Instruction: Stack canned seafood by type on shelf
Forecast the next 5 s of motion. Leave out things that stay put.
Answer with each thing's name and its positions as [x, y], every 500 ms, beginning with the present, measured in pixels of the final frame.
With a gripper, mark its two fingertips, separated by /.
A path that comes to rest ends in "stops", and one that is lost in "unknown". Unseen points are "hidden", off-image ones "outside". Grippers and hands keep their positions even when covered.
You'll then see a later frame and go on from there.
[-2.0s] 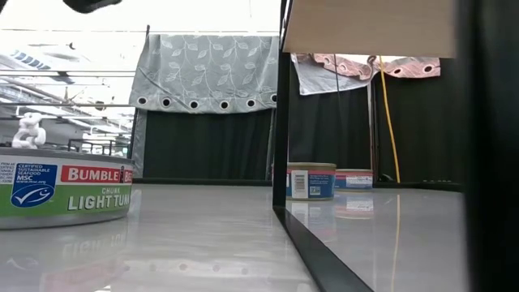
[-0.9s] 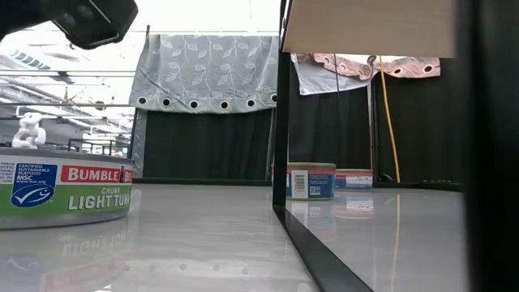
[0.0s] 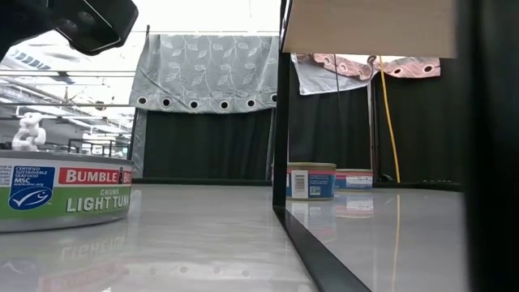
green Bumble Bee tuna can: [54, 191] [54, 184] [84, 186] [90, 188] [90, 188] [92, 188] [96, 189] [113, 189] [122, 190] [82, 165] [20, 124]
robot's left gripper: outside outside [7, 63]/[7, 63] [93, 117]/[93, 117] [26, 101]/[26, 101] [18, 138]/[18, 138] [13, 161]/[13, 161] [47, 164]/[47, 164] [68, 158]/[68, 158] [19, 181]/[19, 181] outside

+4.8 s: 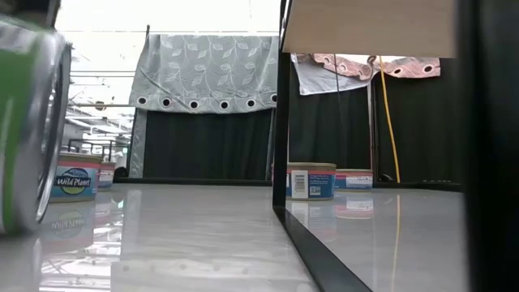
green Bumble Bee tuna can: [20, 127] [19, 121] [18, 126] [32, 135] [46, 36] hidden hidden hidden hidden hidden hidden
robot's left gripper: outside outside [103, 59]/outside [91, 128]/outside [48, 76]/outside outside outside outside outside outside outside

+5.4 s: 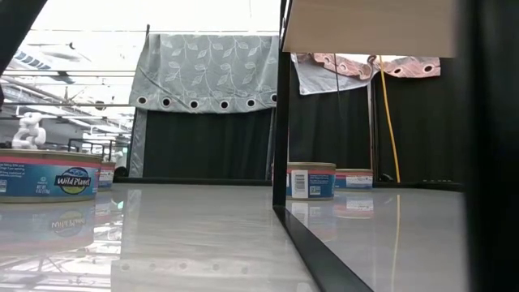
robot's right gripper: outside outside outside outside outside outside outside [371, 27]/[372, 28] [373, 84]/[373, 84] [402, 136]/[403, 136] [396, 120]/[396, 120]

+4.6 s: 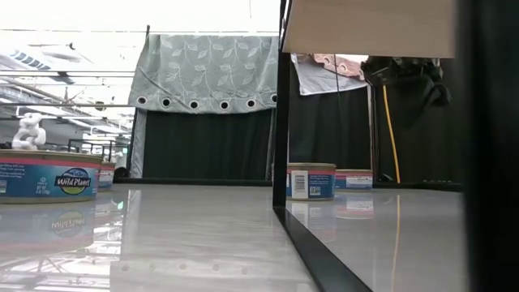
robot's right gripper: [404, 136]/[404, 136] [395, 117]/[395, 117] [390, 114]/[390, 114] stops

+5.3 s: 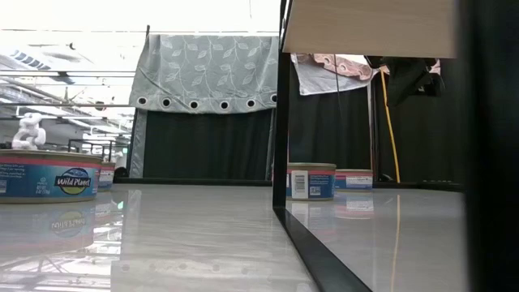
robot's right gripper: [389, 113]/[389, 113] [389, 113]/[389, 113] [389, 113]/[389, 113] [389, 113]/[389, 113] [382, 105]/[382, 105] [388, 99]/[388, 99] [381, 67]/[381, 67] outside outside outside outside

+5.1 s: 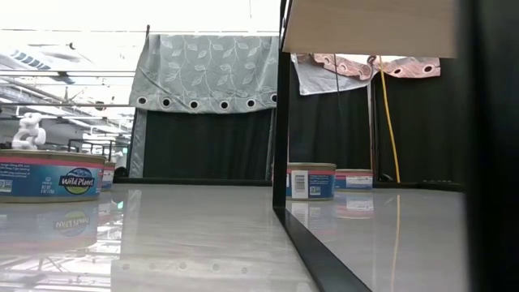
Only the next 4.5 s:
robot's right gripper: outside outside outside outside outside outside outside outside [370, 42]/[381, 57] [359, 132]/[380, 140]

